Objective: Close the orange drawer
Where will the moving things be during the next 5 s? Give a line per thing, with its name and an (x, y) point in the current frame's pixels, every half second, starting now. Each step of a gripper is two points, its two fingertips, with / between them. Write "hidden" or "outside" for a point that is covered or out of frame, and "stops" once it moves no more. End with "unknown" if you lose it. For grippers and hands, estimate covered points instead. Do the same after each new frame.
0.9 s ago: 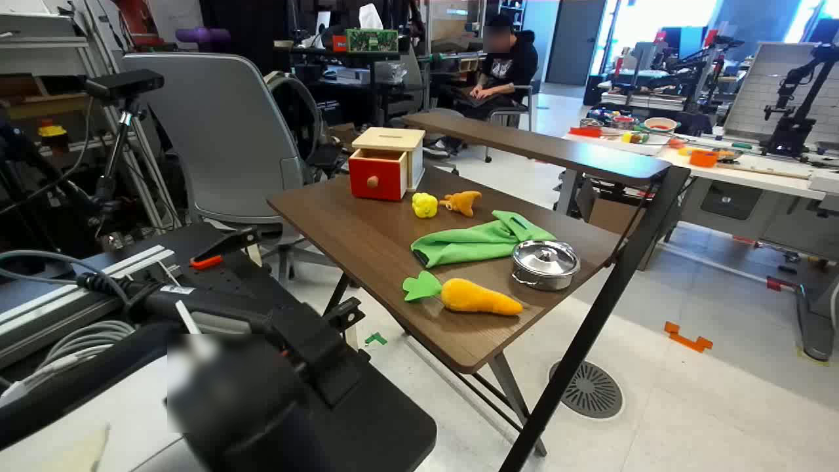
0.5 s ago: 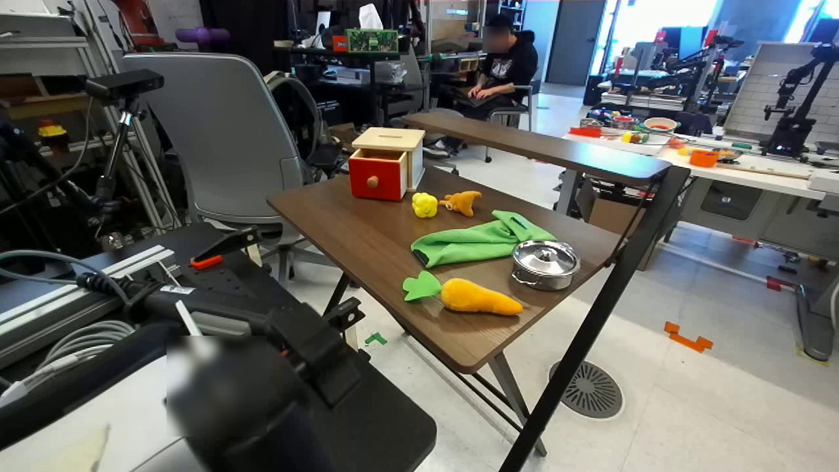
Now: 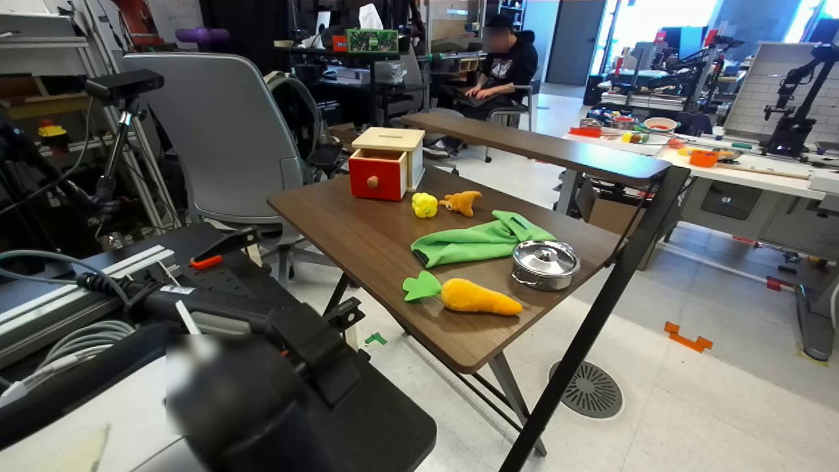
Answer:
gripper: outside outside (301, 17)/(262, 14) (336, 104)/(300, 101) (358, 156)/(324, 150) (375, 178)/(342, 172) (387, 177)/(353, 171) (394, 173)/(360, 169) (395, 168)/(361, 164) stops

